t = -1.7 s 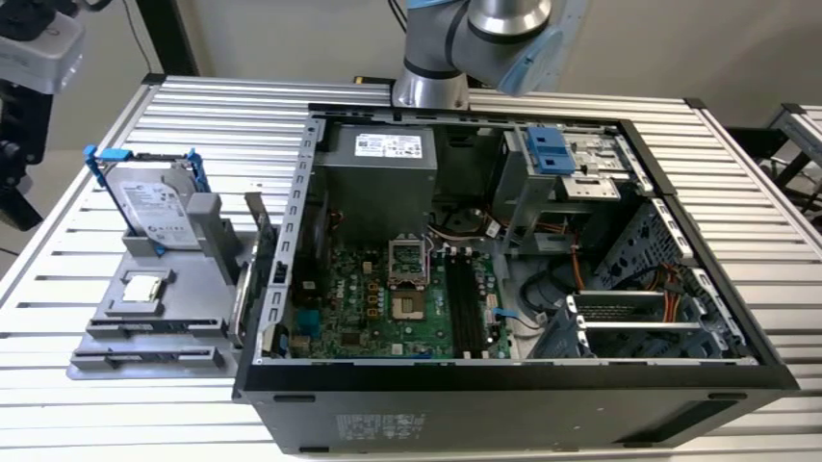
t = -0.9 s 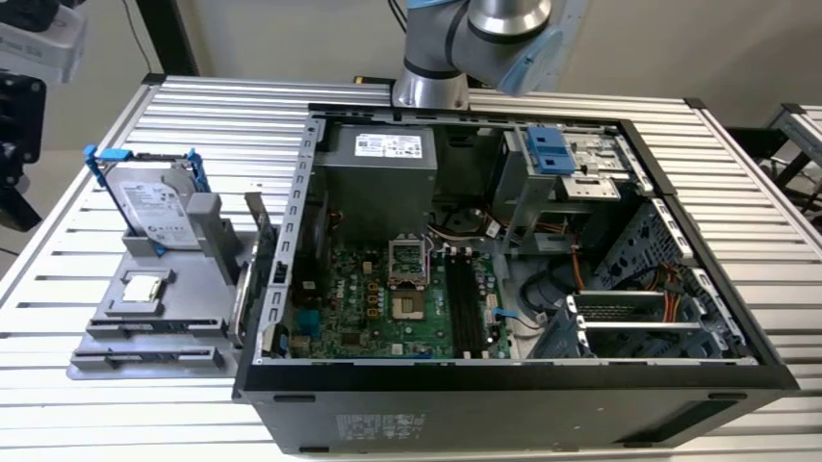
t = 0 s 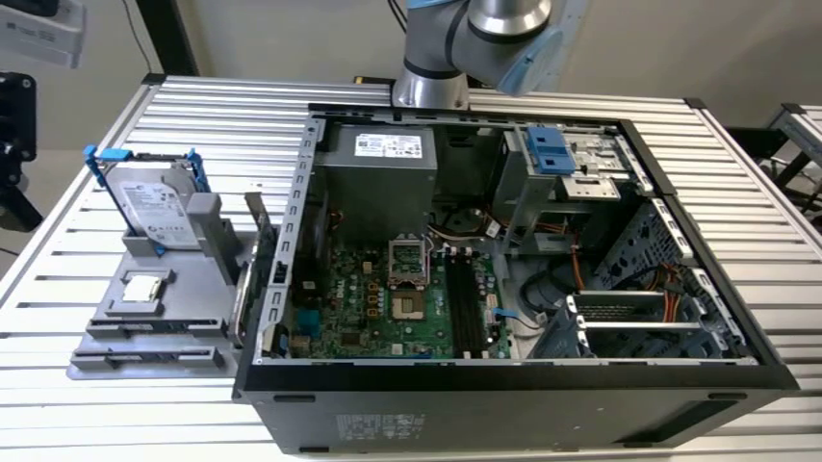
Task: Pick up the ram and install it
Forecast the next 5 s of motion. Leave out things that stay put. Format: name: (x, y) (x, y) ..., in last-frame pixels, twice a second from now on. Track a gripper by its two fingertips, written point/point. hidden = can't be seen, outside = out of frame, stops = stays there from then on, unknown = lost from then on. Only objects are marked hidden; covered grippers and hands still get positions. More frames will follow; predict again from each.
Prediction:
gripper: (26, 221)/(26, 221) (31, 222)/(31, 222) (34, 222)/(34, 222) (34, 222)/(34, 222) (37, 222)/(37, 222) (41, 222)/(41, 222) (40, 222)/(40, 222) (40, 222)/(40, 222) (52, 170)/(4, 258) stops

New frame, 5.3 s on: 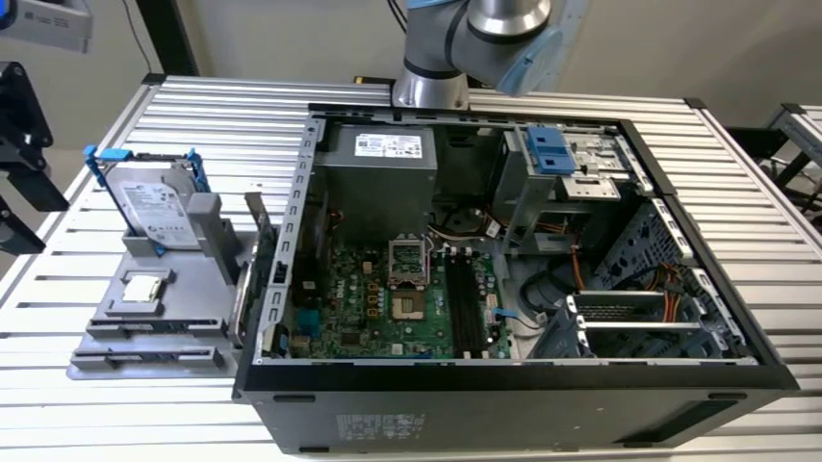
gripper: (58, 175)/(6, 262) (62, 178)/(7, 266) (64, 180)/(8, 267) (68, 185)/(12, 272) (70, 188)/(15, 275) (73, 191)/(18, 278) (73, 192)/(19, 278) (76, 196)/(22, 282) (80, 201)/(27, 286) (83, 206)/(32, 291) (87, 211)/(37, 296)

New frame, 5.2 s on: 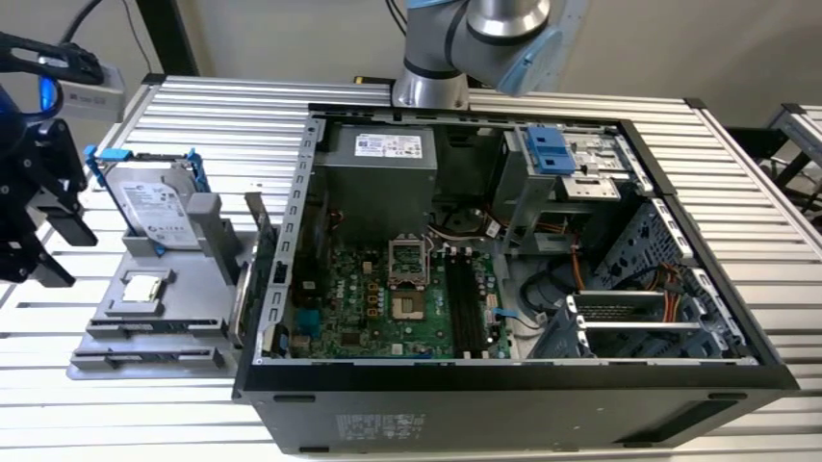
gripper: (88, 213)/(39, 297) (91, 217)/(43, 301) (94, 221)/(46, 305) (97, 225)/(51, 308) (100, 229)/(55, 312) (103, 233)/(58, 316) (105, 235)/(61, 318) (105, 236)/(62, 319) (106, 238)/(63, 320) (109, 241)/(66, 323) (111, 245)/(69, 326)

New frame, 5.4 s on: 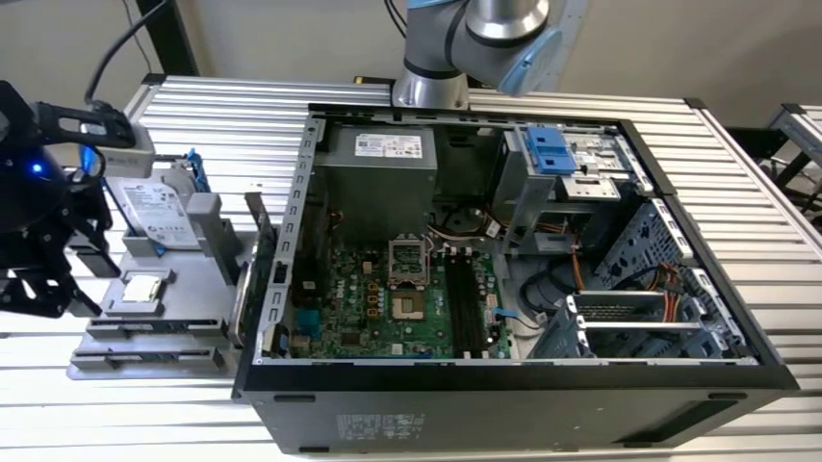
gripper: (111, 247)/(69, 329) (111, 251)/(70, 332) (112, 256)/(71, 337) (111, 259)/(75, 341) (108, 261)/(81, 342) (106, 263)/(86, 343) (107, 264)/(87, 344) (109, 267)/(89, 346) (110, 270)/(91, 350) (112, 275)/(92, 356) (117, 279)/(92, 360)

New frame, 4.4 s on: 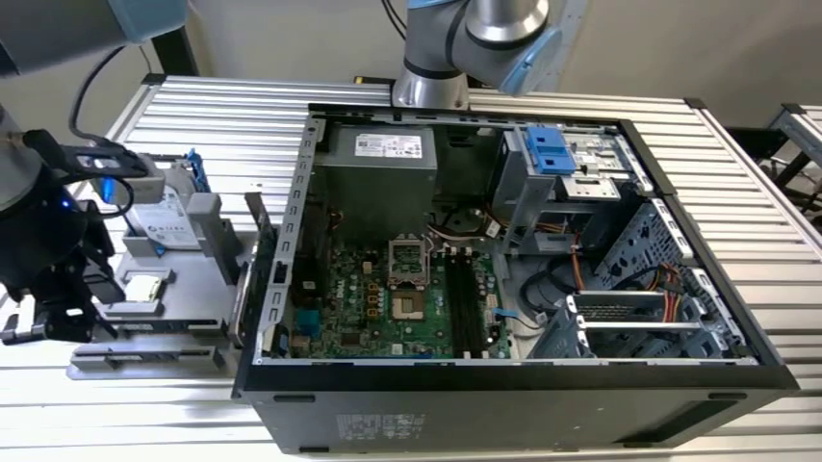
gripper: (112, 274)/(92, 354) (116, 278)/(92, 359) (121, 282)/(94, 363) (127, 287)/(97, 367) (134, 291)/(103, 371) (136, 294)/(107, 373) (140, 299)/(111, 377) (143, 303)/(115, 380) (145, 306)/(118, 383) stops

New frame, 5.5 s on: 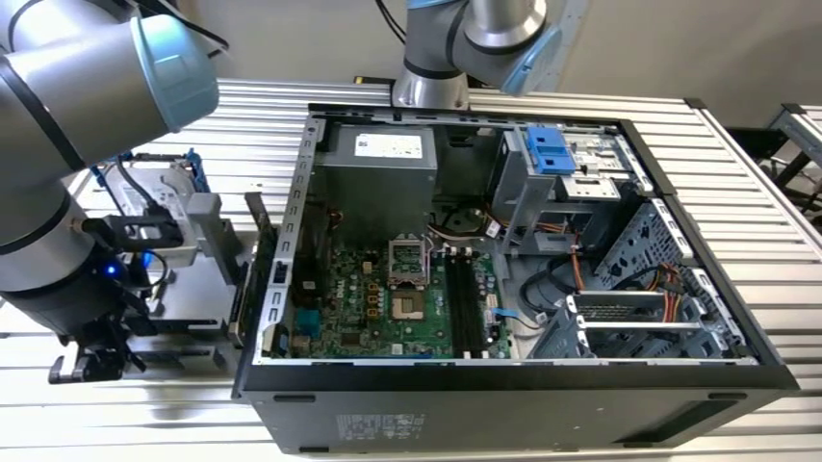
RAM stick: (145, 355) (145, 355) (145, 355) (145, 355) (145, 355) (144, 352) (144, 352) (143, 351) (141, 348) (138, 345) (135, 342)
gripper: (147, 310)/(120, 387) (147, 311)/(120, 388) (139, 352)/(139, 352) (139, 352)/(139, 352) (139, 352)/(139, 352) (139, 353)/(139, 353) (139, 353)/(139, 353) (138, 352)/(138, 352) (136, 350)/(136, 350) (133, 347)/(133, 347) (130, 342)/(130, 342)

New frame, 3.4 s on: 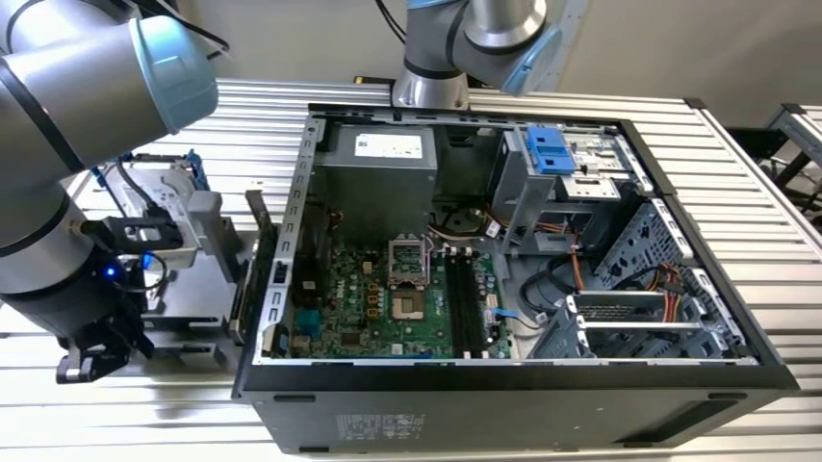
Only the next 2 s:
RAM stick: (144, 352) (141, 349) (138, 346) (136, 342) (133, 339)
gripper: (139, 352)/(139, 352) (137, 350)/(137, 350) (134, 347)/(134, 347) (131, 343)/(131, 343) (127, 340)/(127, 340)

